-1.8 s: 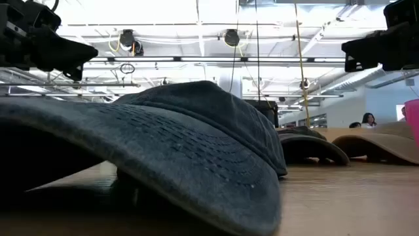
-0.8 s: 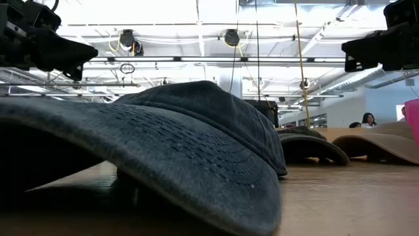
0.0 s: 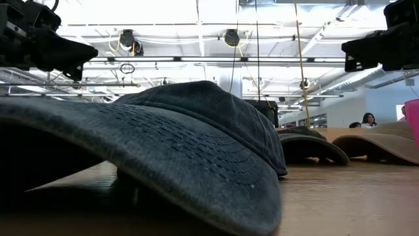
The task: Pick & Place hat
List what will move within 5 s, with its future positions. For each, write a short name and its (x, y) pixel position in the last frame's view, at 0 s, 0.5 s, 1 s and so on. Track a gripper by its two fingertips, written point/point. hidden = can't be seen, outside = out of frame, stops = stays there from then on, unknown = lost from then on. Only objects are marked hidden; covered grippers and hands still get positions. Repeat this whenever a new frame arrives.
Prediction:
robot's left gripper: (98, 54)/(94, 52) (98, 54)/(94, 52) (100, 39)/(97, 35) outside outside outside outside outside outside (96, 58)/(97, 56) (63, 105)/(63, 105)
robot's right gripper: (346, 66)/(346, 66) (337, 60)/(337, 60) (327, 34)/(327, 34) (330, 3)/(330, 3) outside outside outside outside outside (278, 33)/(278, 33) (283, 35)/(283, 35)

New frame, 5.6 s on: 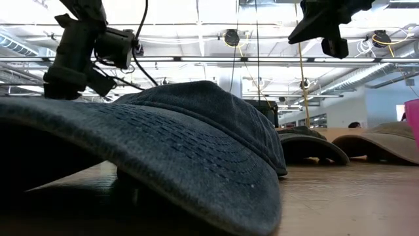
black baseball cap: hidden hidden hidden hidden hidden (84, 98) (92, 90) (100, 82) (101, 80) (102, 79) (106, 79)
robot's left gripper: (49, 125)/(50, 126) (55, 130)/(57, 130) (59, 130)/(61, 131) (60, 131)/(60, 131) (49, 124)/(49, 124) (66, 95)/(66, 95) (97, 66)/(97, 66) (105, 58)/(105, 58) (108, 54)/(108, 54) stops
robot's right gripper: (290, 41)/(290, 41) (290, 42)/(290, 42) (290, 42)/(290, 42) (290, 42)/(290, 42) (290, 43)/(290, 43) (292, 45)/(292, 45) (288, 48)/(288, 48) (287, 48)/(287, 48) (287, 48)/(287, 48) (286, 51)/(286, 51) (286, 52)/(286, 52)

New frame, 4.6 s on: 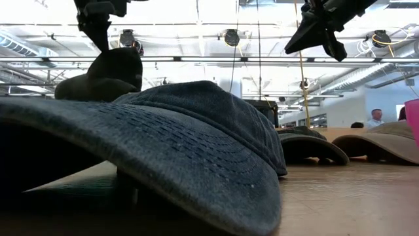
black baseball cap: (102, 79) (107, 79) (115, 89) (120, 108) hidden hidden hidden hidden hidden hidden hidden
robot's left gripper: (108, 55)/(108, 55) (112, 53)/(112, 53) (120, 68)/(120, 68) (124, 91)/(124, 91) (125, 105)/(125, 106) (125, 114)/(126, 115) (125, 113)/(127, 114) (144, 98)/(146, 95) (158, 27)/(159, 21) (155, 15)/(156, 9) (154, 10)/(153, 2)
robot's right gripper: (286, 51)/(286, 51) (288, 54)/(288, 54) (282, 49)/(282, 49) (274, 35)/(274, 35) (274, 35)/(274, 35) (274, 35)/(274, 35) (274, 35)/(274, 35) (274, 36)/(274, 36) (253, 23)/(253, 23) (253, 48)/(253, 48) (277, 106)/(280, 112)

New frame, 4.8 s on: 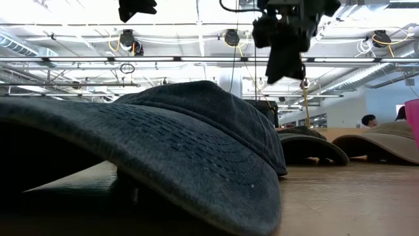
robot's left gripper: (156, 12)/(156, 4) (153, 9)/(152, 0) outside outside (128, 82)/(131, 80) (169, 2)/outside (151, 9)/outside (150, 3)/outside (149, 1)/outside (148, 0)/outside (148, 3)/outside
robot's right gripper: (268, 79)/(269, 84) (280, 117)/(282, 123) (284, 90)/(285, 99) outside (260, 31)/(262, 41) (275, 100)/(278, 108) (289, 126)/(291, 134) (280, 136)/(285, 145) (279, 130)/(281, 135) (297, 106)/(301, 116) (361, 114)/(372, 119)

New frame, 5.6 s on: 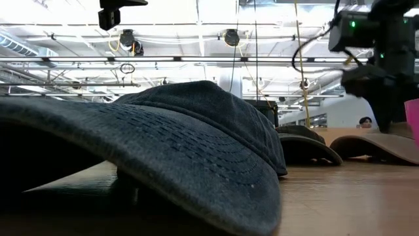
tan baseball cap: (382, 142) (385, 145) (375, 121) (298, 72) (301, 95) (310, 118) (319, 133) (320, 140) stops
robot's left gripper: (148, 4)/outside (148, 4)/outside (148, 4)/outside outside outside outside outside outside outside outside outside
robot's right gripper: (392, 135)/(406, 137) (399, 140)/(403, 140) (365, 101)/(365, 101) (289, 57)/(289, 57) (289, 86)/(289, 86) (305, 109)/(305, 109) (310, 123)/(311, 124) (306, 119)/(310, 119) (283, 85)/(288, 89) (243, 48)/(247, 57) (213, 38)/(217, 48)

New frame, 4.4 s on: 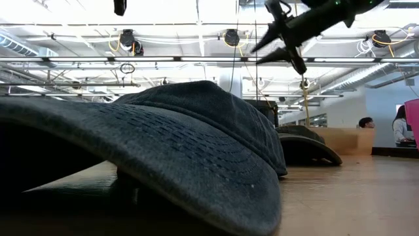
robot's left gripper: outside outside (148, 6)/outside (169, 58)/(175, 48) (169, 107)/(179, 101) (161, 85)/(170, 83) (192, 80)/(201, 75) (165, 119)/(182, 116) (155, 136)/(176, 137) (162, 137)/(167, 137) (180, 98)/(182, 97)
robot's right gripper: (250, 53)/(254, 61) (215, 35)/(219, 45) (217, 26)/(220, 36) (259, 40)/(263, 48) (269, 56)/(274, 64) (277, 64)/(282, 72) (295, 47)/(299, 56) (305, 47)/(309, 56) (304, 47)/(309, 55) (305, 46)/(309, 55) (299, 45)/(304, 54)

